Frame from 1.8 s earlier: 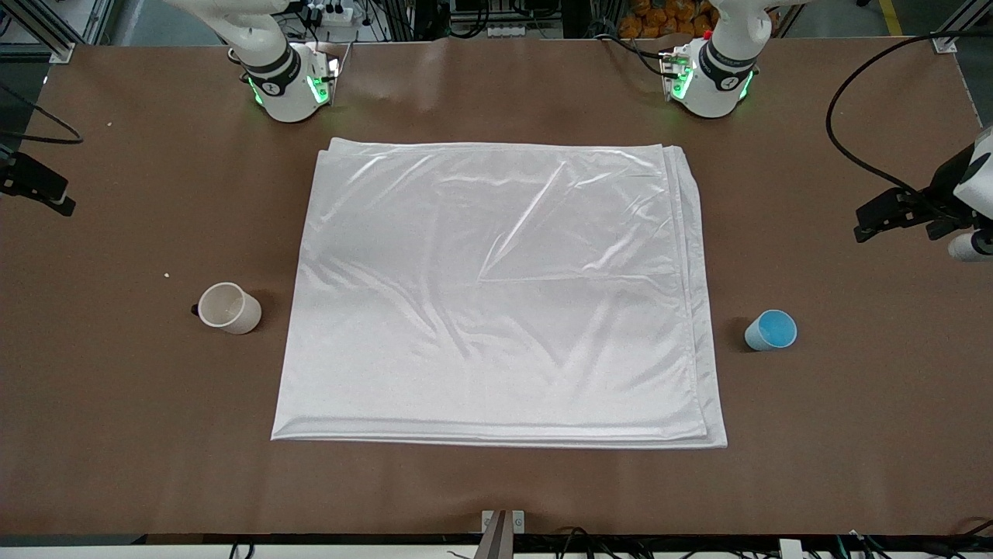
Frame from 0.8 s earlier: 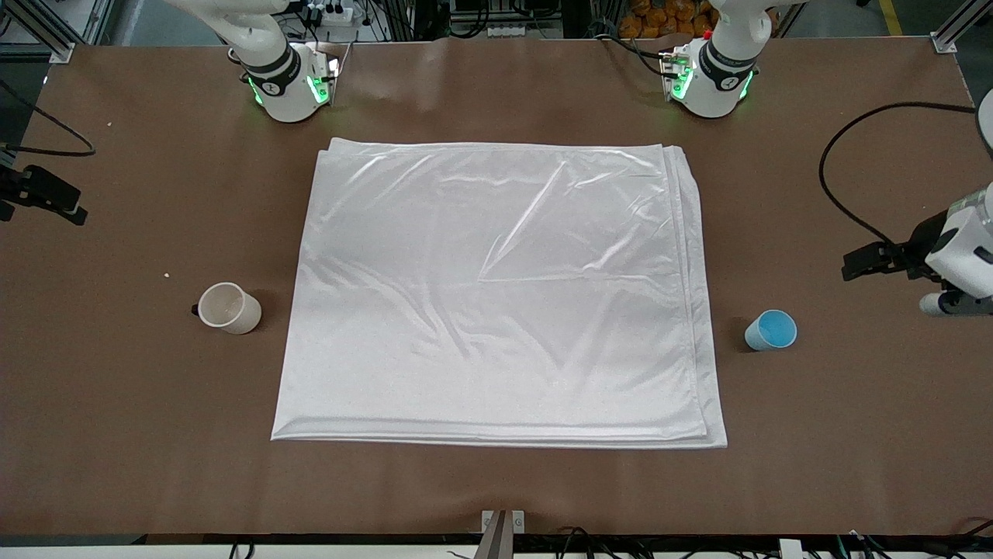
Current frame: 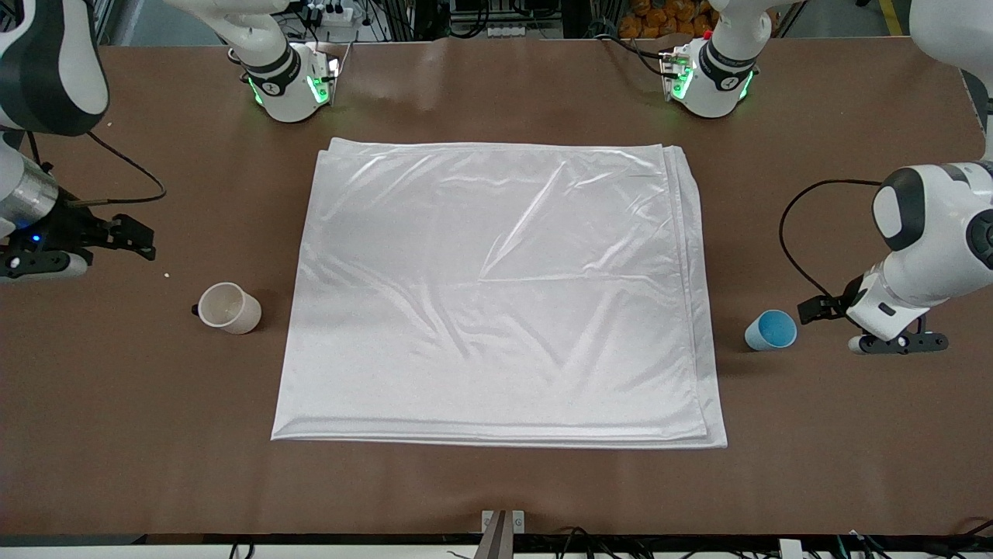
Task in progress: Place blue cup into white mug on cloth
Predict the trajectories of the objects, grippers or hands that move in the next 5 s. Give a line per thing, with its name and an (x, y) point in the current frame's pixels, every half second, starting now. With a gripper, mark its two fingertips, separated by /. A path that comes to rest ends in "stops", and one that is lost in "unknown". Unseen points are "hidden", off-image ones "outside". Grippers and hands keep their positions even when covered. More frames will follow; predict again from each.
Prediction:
blue cup: (771, 329) (771, 329) (771, 329) (771, 329) (774, 332) (775, 335) (772, 331) (771, 324) (754, 321) (746, 317) (744, 313)
robot's left gripper: (804, 320)/(852, 318) (786, 329)/(829, 325) (773, 330)/(814, 325) (777, 330)/(794, 328) (781, 330)/(782, 330) (794, 336)/(796, 336) (787, 333)/(789, 333) (790, 327)/(792, 327) (772, 325)/(774, 325) (763, 321)/(765, 321) (764, 318)/(766, 318)
robot's right gripper: (93, 260)/(150, 255) (124, 277)/(176, 264) (128, 293)/(172, 264) (148, 307)/(184, 273) (159, 319)/(185, 282) (175, 330)/(190, 290) (186, 333)/(196, 294) (191, 331)/(195, 292) (196, 327)/(199, 290) (204, 320)/(205, 299) (206, 318)/(207, 310)

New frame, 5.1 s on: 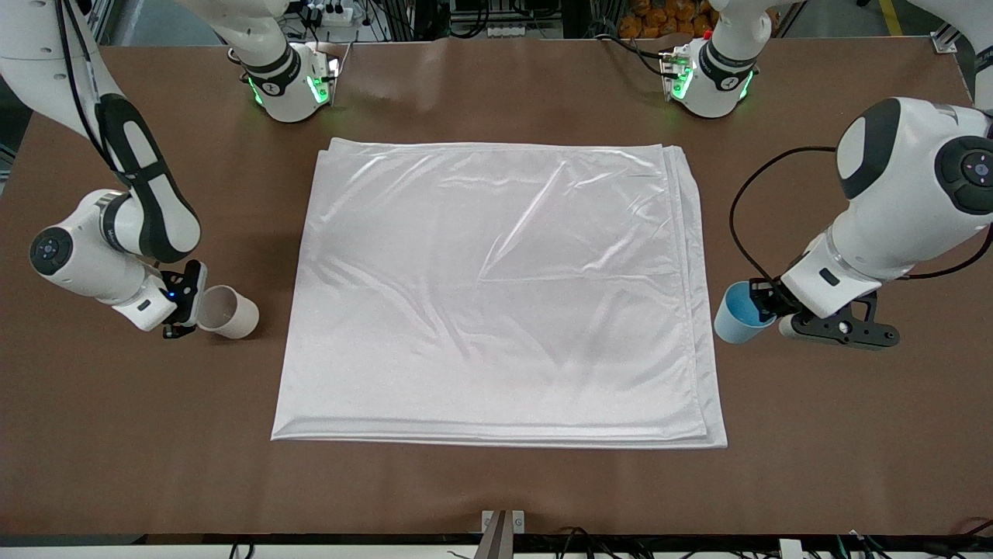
white mug: (227, 312) (264, 314) (326, 307) (393, 292) (448, 281) (473, 280) (482, 276) stops
blue cup: (743, 312) (745, 311) (745, 311) (750, 312) (757, 310) (766, 305) (766, 303) (759, 301) (722, 290) (613, 259) (548, 255)
robot's left gripper: (763, 317)/(765, 317) (764, 316)/(766, 317) (765, 316)/(767, 317) (766, 317)/(768, 317) (773, 317)/(775, 317) (789, 308)/(791, 308) (787, 307)/(789, 307) (777, 306)/(780, 307) (740, 295)/(742, 296) (632, 260)/(634, 260) (567, 254)/(569, 254)
robot's right gripper: (203, 322)/(205, 314) (238, 327)/(240, 318) (298, 319)/(300, 310) (362, 300)/(364, 292) (421, 285)/(423, 277) (441, 284)/(443, 276) (449, 280)/(450, 272) (449, 284)/(452, 269) (417, 308)/(429, 269) (366, 304)/(384, 262) (258, 295)/(292, 251)

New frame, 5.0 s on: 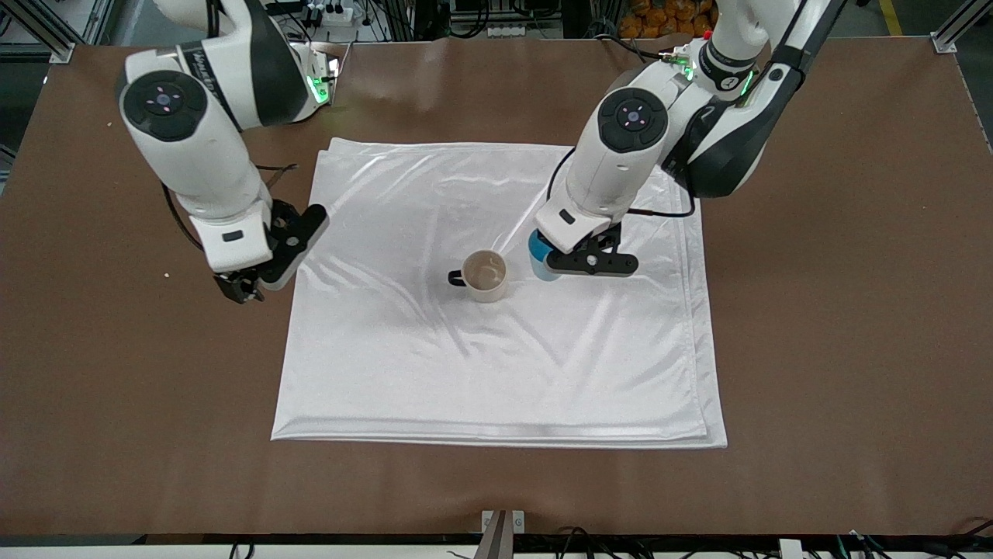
blue cup: (548, 255) (506, 257) (486, 259) (485, 265) (486, 271) stops
robot's left gripper: (567, 254)/(569, 254) (518, 257)/(520, 257) (502, 254)/(504, 254) (501, 259)/(503, 259) (491, 263)/(509, 263) (491, 282)/(539, 280) (597, 299)/(654, 293) (724, 304)/(787, 297) (796, 291)/(858, 282) (821, 272)/(881, 261) (824, 265)/(887, 263)
robot's right gripper: (258, 295)/(292, 251) (173, 275)/(219, 231) (114, 270)/(171, 232) (94, 256)/(160, 239) (10, 210)/(82, 206) (11, 188)/(79, 192) (12, 189)/(80, 193) (23, 190)/(90, 194) (26, 190)/(93, 194) stops

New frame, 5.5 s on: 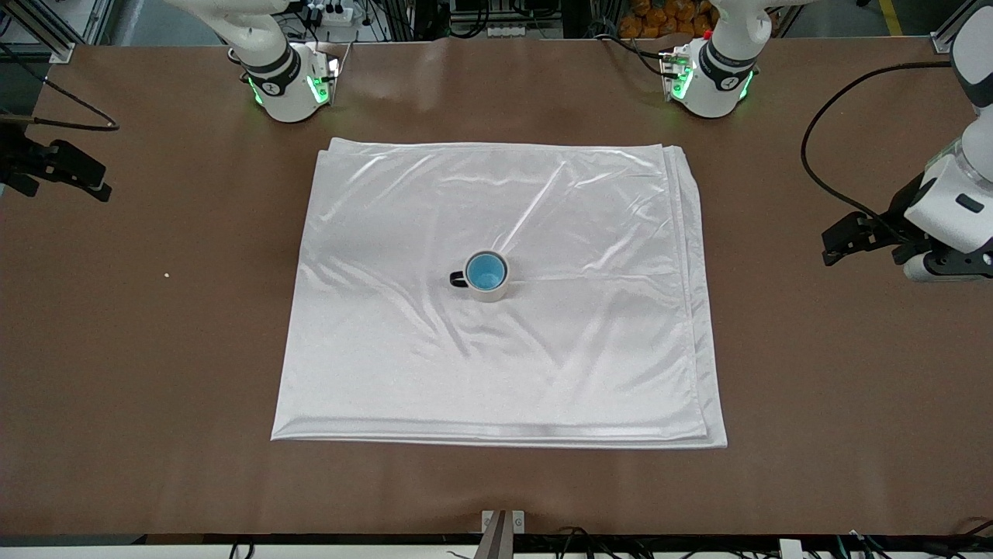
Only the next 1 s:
robot's left gripper: (827, 261)/(891, 259) (834, 254)/(899, 252) (836, 244)/(902, 242)

